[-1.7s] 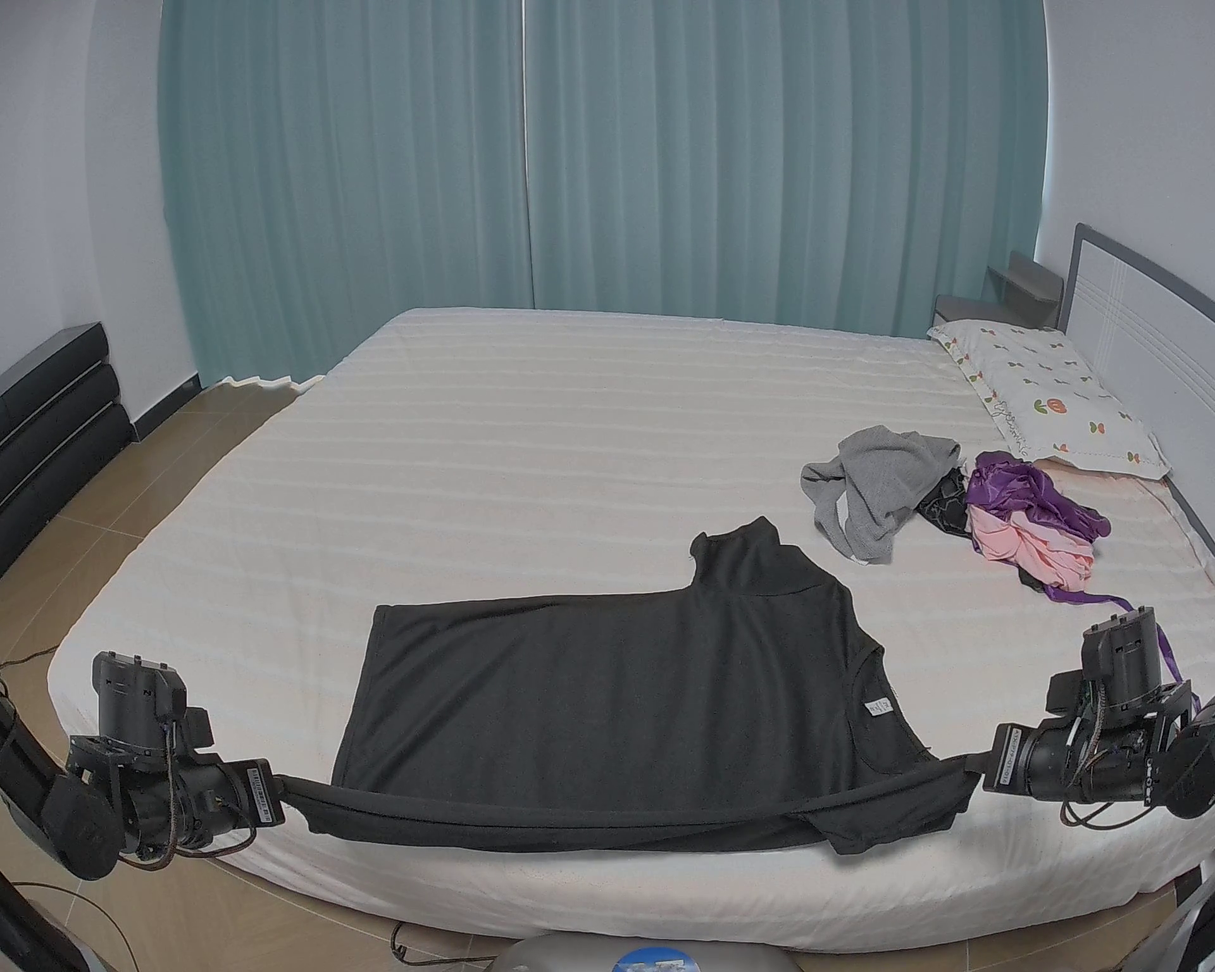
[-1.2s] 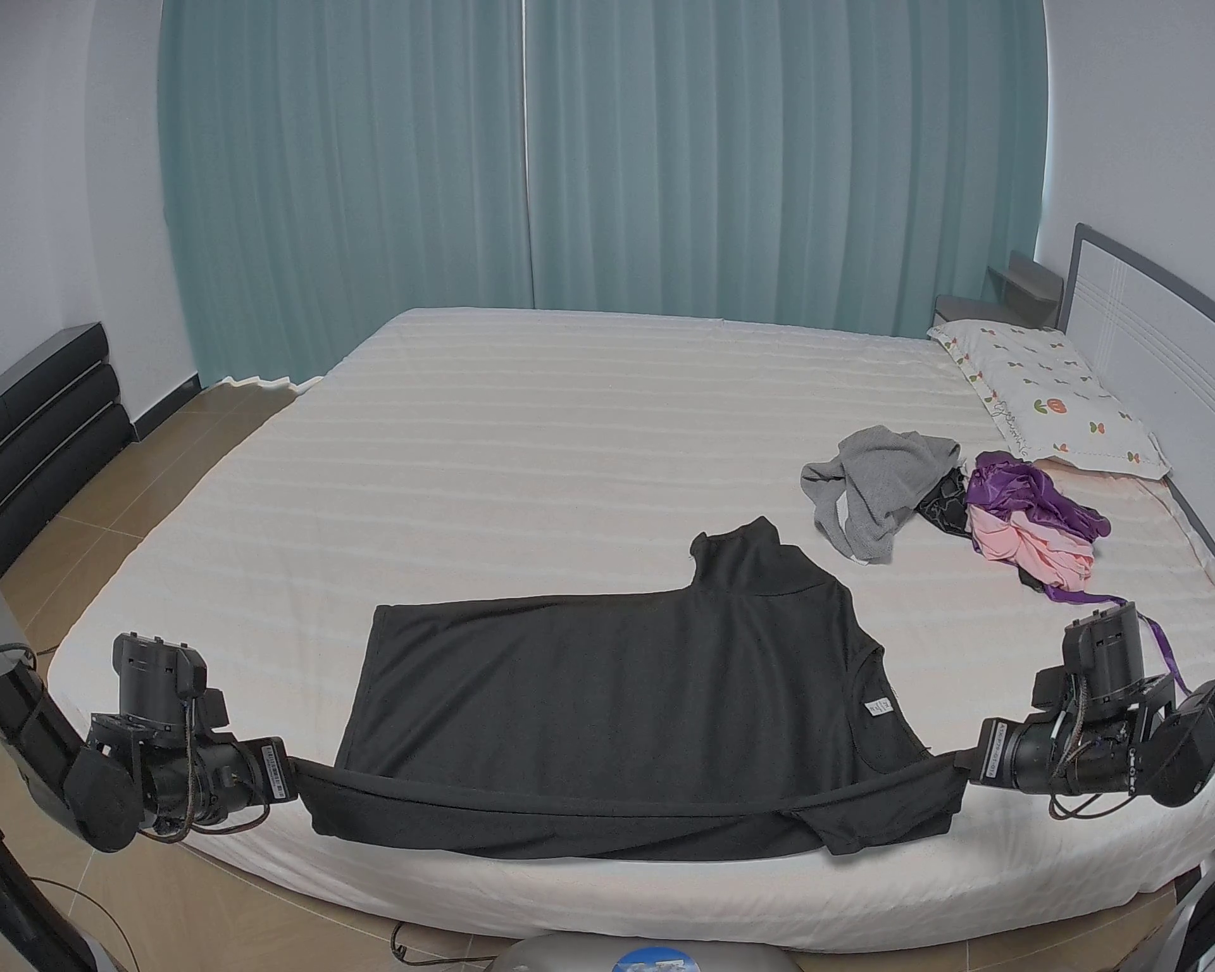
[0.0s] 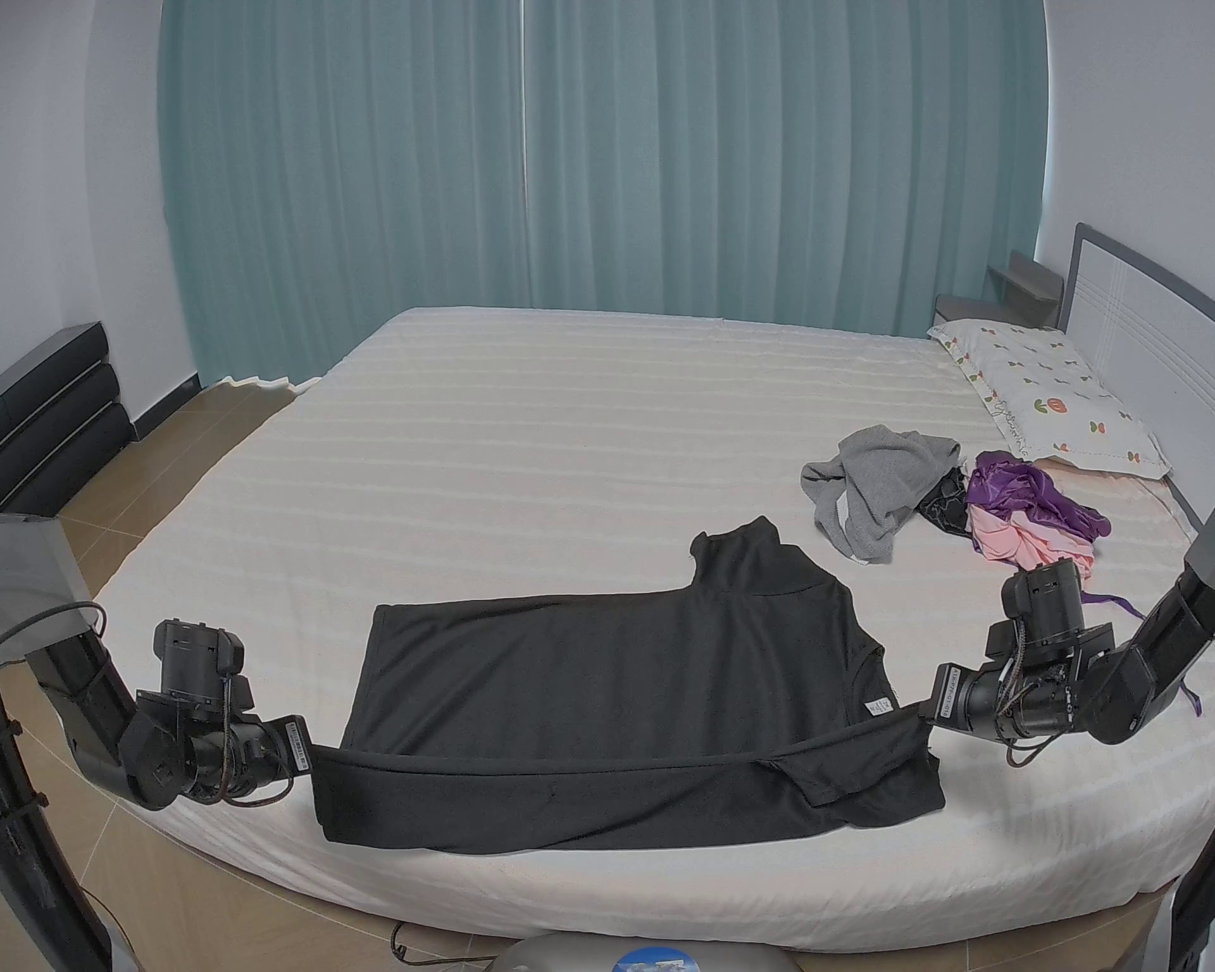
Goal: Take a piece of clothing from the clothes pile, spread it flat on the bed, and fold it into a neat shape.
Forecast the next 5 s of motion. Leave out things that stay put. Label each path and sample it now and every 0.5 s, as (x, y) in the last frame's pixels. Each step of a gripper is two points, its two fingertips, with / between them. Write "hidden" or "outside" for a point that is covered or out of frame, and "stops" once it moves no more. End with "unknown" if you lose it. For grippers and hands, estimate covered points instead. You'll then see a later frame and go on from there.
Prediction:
robot's left gripper: (303, 753)/(307, 752) (318, 721)/(322, 720) (309, 708)/(313, 706) (300, 695)/(305, 694) (307, 705)/(312, 703) (325, 719)/(329, 718) (315, 732)/(363, 716) (309, 742)/(371, 708) (314, 760)/(365, 706) stops
robot's right gripper: (926, 710)/(930, 711) (904, 689)/(908, 691) (906, 693)/(910, 695) (908, 694)/(912, 696) (905, 691)/(908, 693) (893, 685)/(897, 687) (858, 680)/(913, 707) (828, 681)/(885, 730) (813, 706)/(865, 758) (805, 709)/(857, 759) (841, 722)/(844, 726)

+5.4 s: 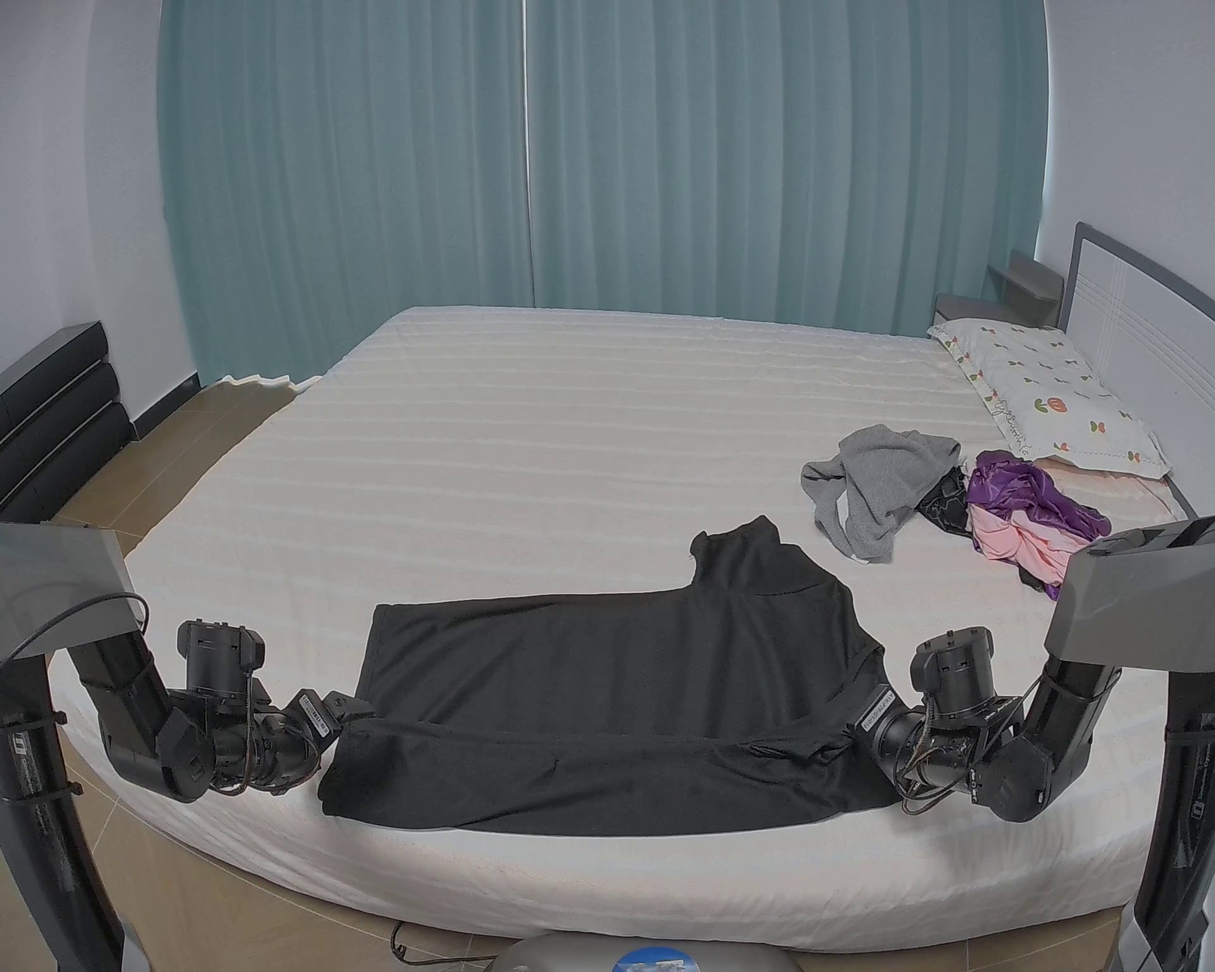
black T-shirt: (644, 697) (644, 697) (644, 697) (644, 697) (644, 697) (644, 697) (645, 697) (645, 698) (645, 704) (644, 713) (644, 721)
robot's right gripper: (849, 729)/(852, 733) (832, 696)/(880, 753) (837, 688)/(883, 743) (869, 721)/(872, 724) (880, 702)/(883, 705) (898, 709)/(900, 713) (903, 688)/(906, 691) (909, 711)/(913, 715) (882, 727)/(948, 773) (859, 696)/(924, 729) (854, 703)/(918, 735)

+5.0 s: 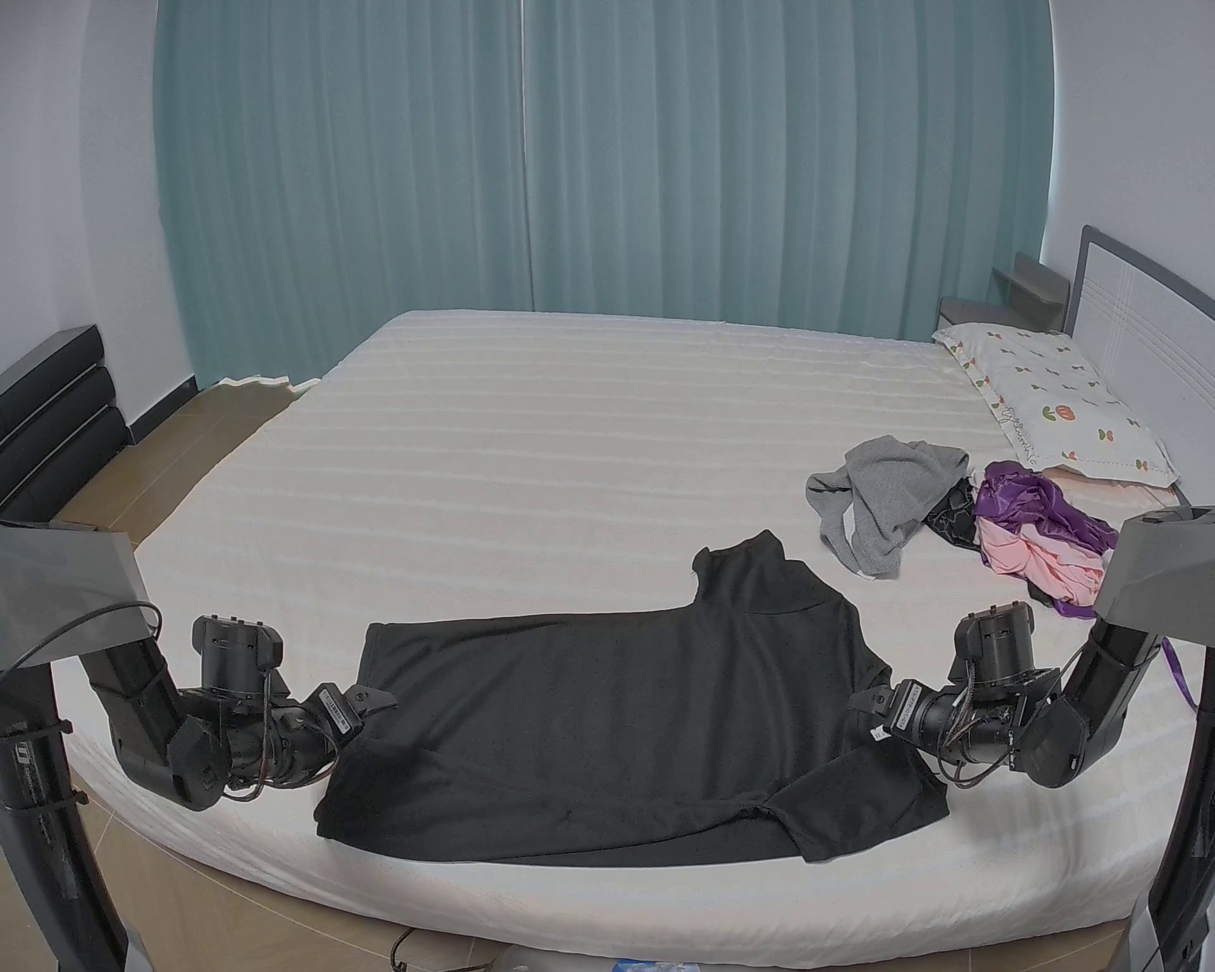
robot's left gripper: (335, 753)/(389, 703) (349, 749)/(408, 707) (358, 742)/(362, 740) (331, 742)/(335, 739) (330, 741)/(333, 739) (330, 743)/(334, 741) (317, 734)/(320, 731) (304, 726)/(307, 723) (285, 726)/(288, 724) (272, 754)/(275, 752) (269, 789)/(273, 787)
robot's right gripper: (854, 703)/(918, 735) (853, 706)/(916, 738) (856, 703)/(919, 734) (848, 706)/(909, 733) (836, 715)/(897, 736) (880, 729)/(883, 730) (902, 709)/(905, 711) (929, 693)/(932, 695) (949, 703)/(952, 705) (957, 711)/(960, 713) (969, 735)/(971, 737)

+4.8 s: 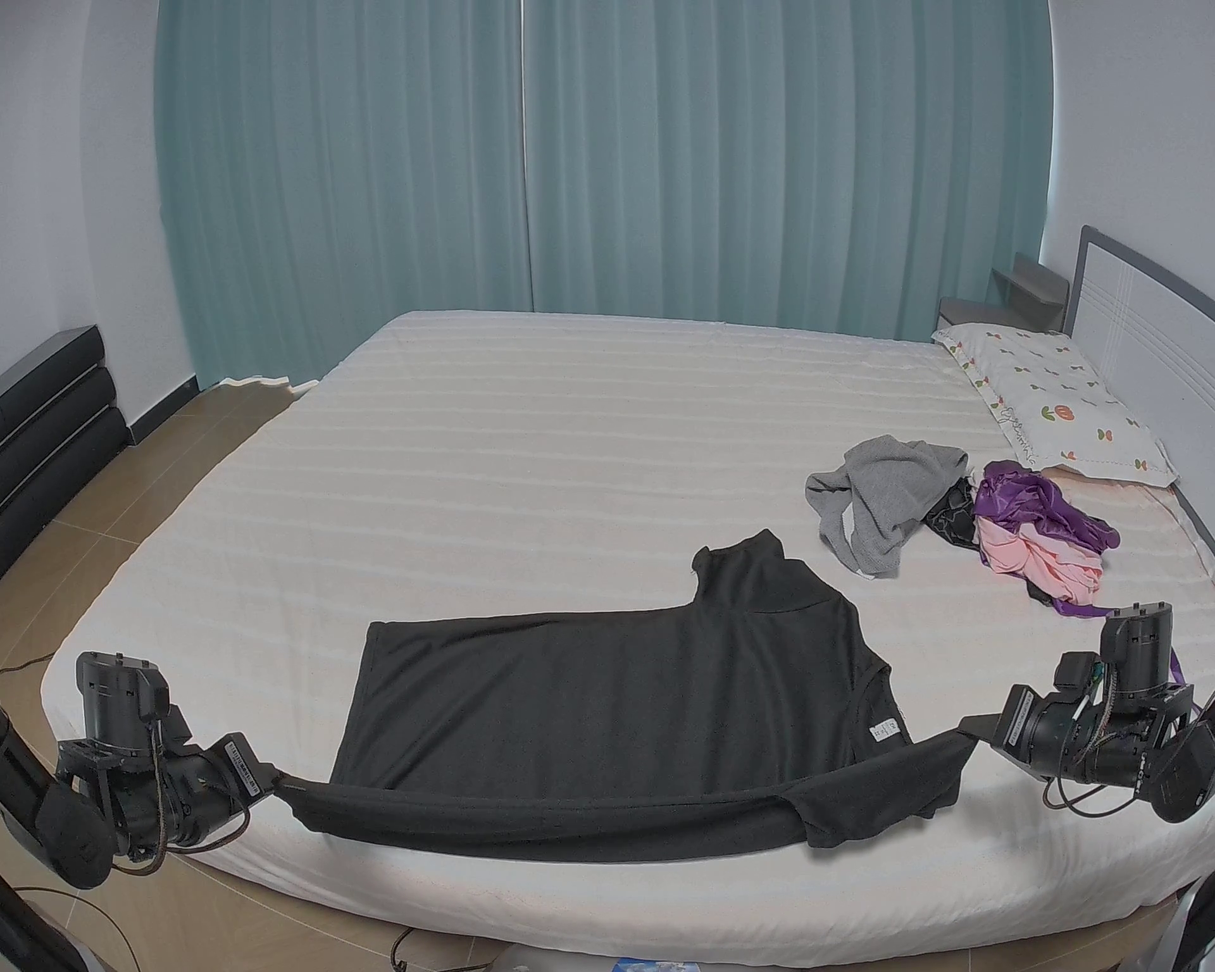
robot's left gripper: (269, 775)/(273, 773) (269, 810)/(272, 808) (280, 787)/(284, 785) (304, 749)/(307, 747) (302, 731)/(306, 729) (305, 734)/(309, 732) (315, 742)/(319, 740) (333, 746)/(337, 744) (307, 765)/(370, 729) (296, 699)/(354, 654) (337, 634)/(390, 590)
robot's right gripper: (963, 726)/(966, 728) (974, 762)/(977, 763) (960, 739)/(963, 740) (937, 716)/(940, 717) (920, 711)/(924, 713) (917, 709)/(920, 710) (908, 699)/(911, 700) (897, 700)/(900, 702) (861, 676)/(921, 706) (860, 642)/(918, 675) (855, 635)/(914, 668)

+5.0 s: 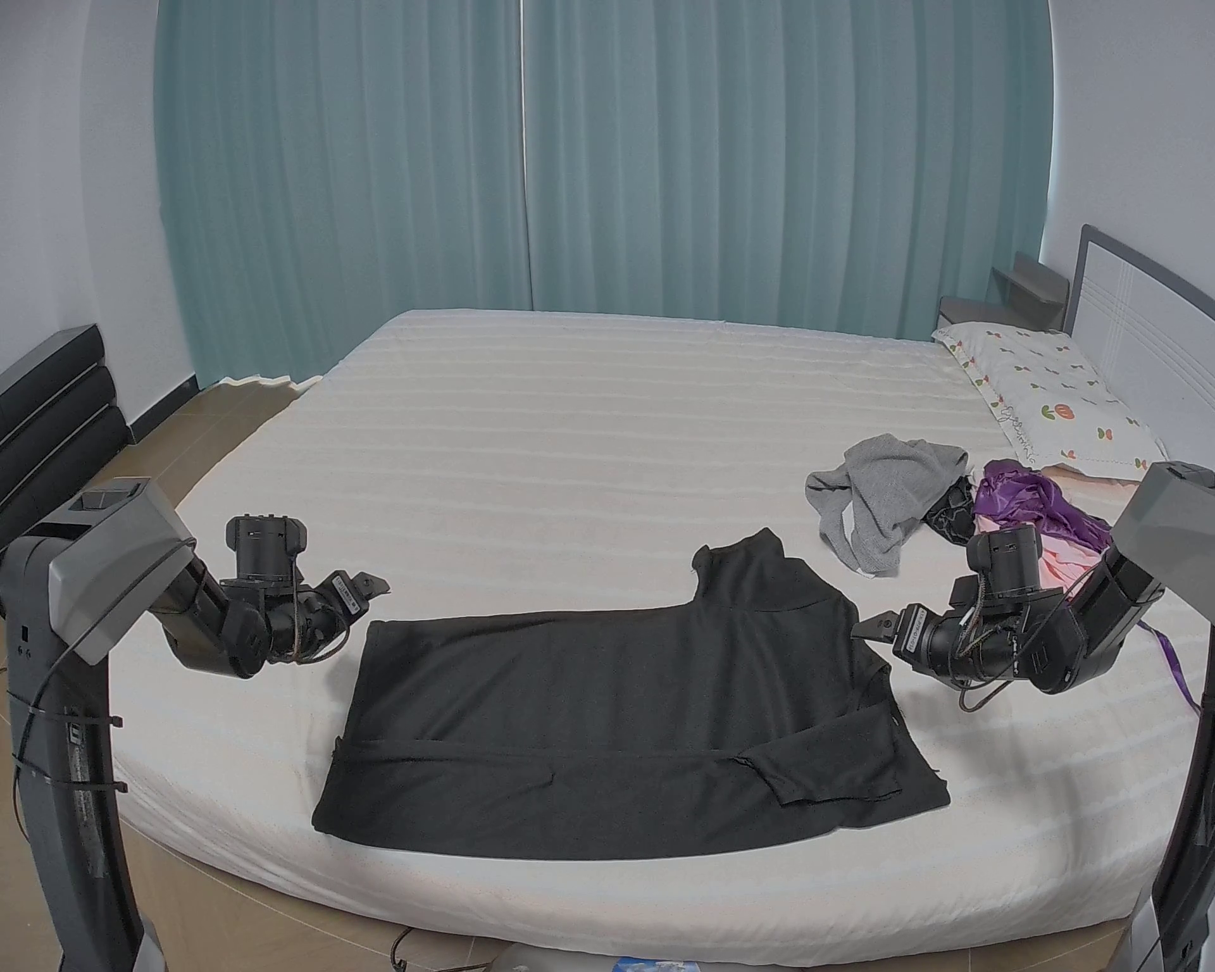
robot's left gripper: (331, 635)/(385, 591) (359, 638)/(409, 597) (367, 613)/(370, 610) (360, 601)/(363, 598) (360, 625)/(403, 576) (374, 623)/(407, 589) (359, 607)/(362, 605) stops
robot's right gripper: (856, 634)/(914, 667) (846, 638)/(906, 669) (838, 619)/(897, 652) (820, 597)/(880, 630) (811, 600)/(872, 632) (806, 592)/(867, 624) (807, 586)/(866, 617) (797, 568)/(854, 599) (792, 557)/(847, 588) (792, 573)/(839, 602) (830, 583)/(833, 585)

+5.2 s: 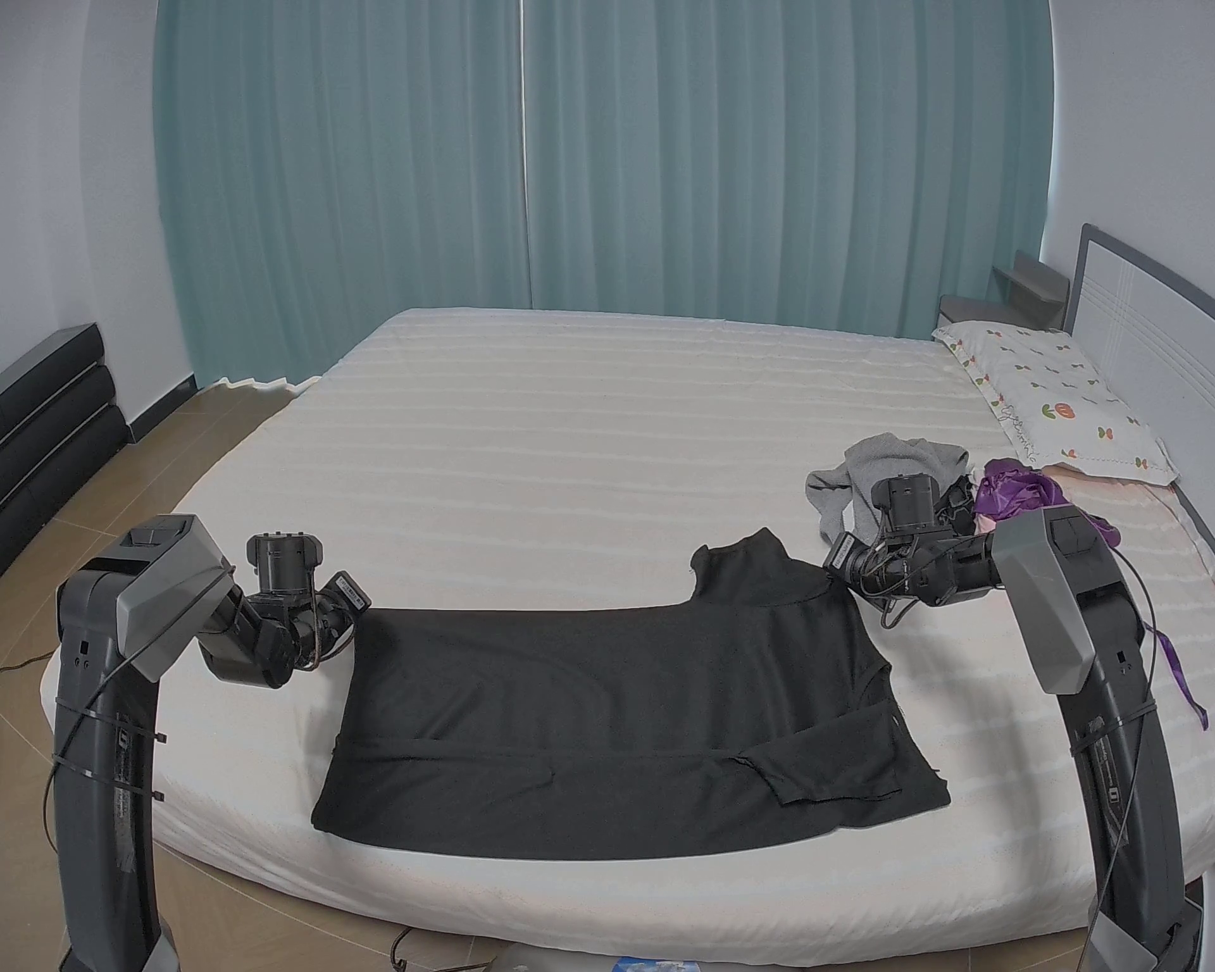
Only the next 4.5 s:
black T-shirt: (640, 714) (632, 708) (628, 704) (628, 707) (627, 717) (632, 731) (640, 747) (642, 751) stops
robot's left gripper: (351, 608)/(354, 605) (341, 585)/(344, 582) (336, 575)/(339, 572) (332, 579)/(335, 577) (326, 585)/(328, 582) (324, 613)/(327, 611) (331, 669)/(334, 667) (339, 697)/(342, 695) (330, 686)/(334, 685) (333, 714)/(337, 712)
robot's right gripper: (834, 575)/(837, 577) (845, 554)/(848, 557) (853, 543)/(855, 546) (858, 555)/(861, 558) (869, 572)/(872, 574) (877, 600)/(880, 603) (888, 645)/(891, 646) (887, 674)/(890, 675) (895, 666)/(899, 667) (891, 693)/(899, 694)

